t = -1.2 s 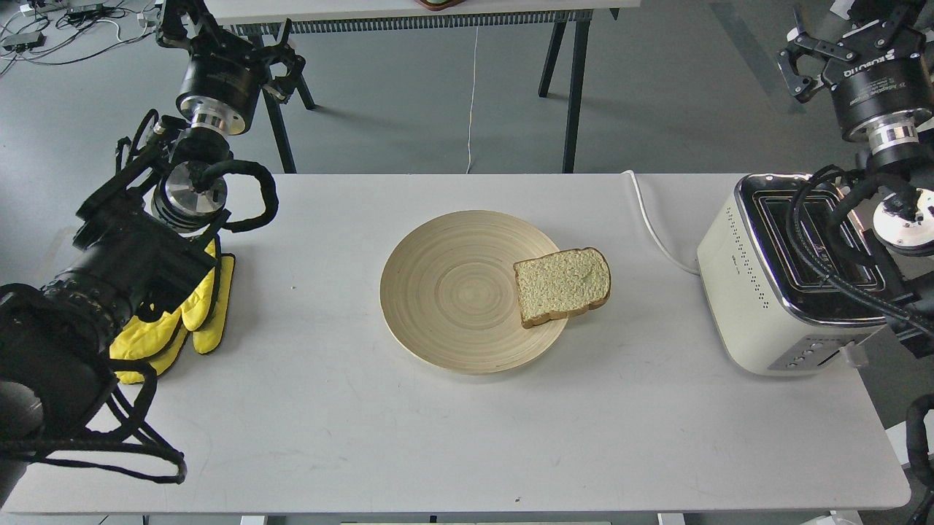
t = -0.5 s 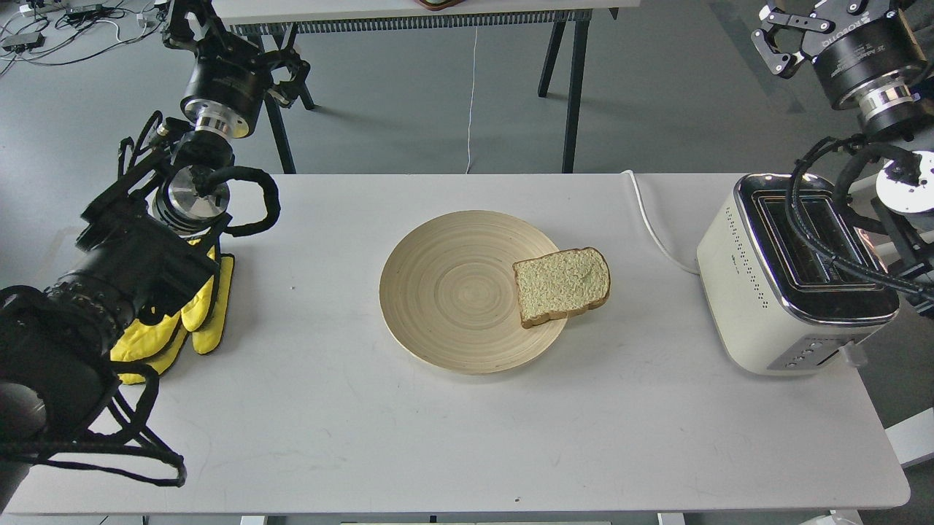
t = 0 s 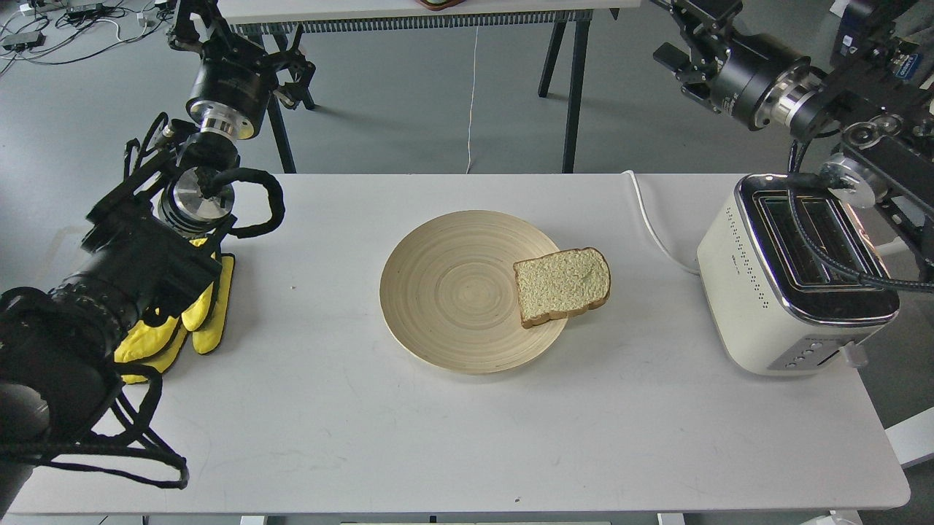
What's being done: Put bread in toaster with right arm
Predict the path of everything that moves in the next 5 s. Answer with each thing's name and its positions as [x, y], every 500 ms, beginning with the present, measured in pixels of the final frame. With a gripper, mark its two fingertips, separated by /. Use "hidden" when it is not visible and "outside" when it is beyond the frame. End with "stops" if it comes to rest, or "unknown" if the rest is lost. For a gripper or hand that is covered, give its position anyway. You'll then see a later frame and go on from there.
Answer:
slice of bread: [562, 286] [562, 286] [562, 286] [558, 283] [594, 243] [695, 152] [782, 177] [813, 189] [843, 201] [828, 218] [810, 230]
robot's right gripper: outside/[661, 43] [588, 181]/[632, 187] [579, 248]/[613, 255] [582, 266]/[596, 269] [574, 235]/[578, 237] [727, 120]/[733, 120] [875, 160]/[883, 159] [871, 165]/[880, 164] [870, 164]/[878, 164] [859, 176]/[868, 176] [804, 202]/[865, 202]

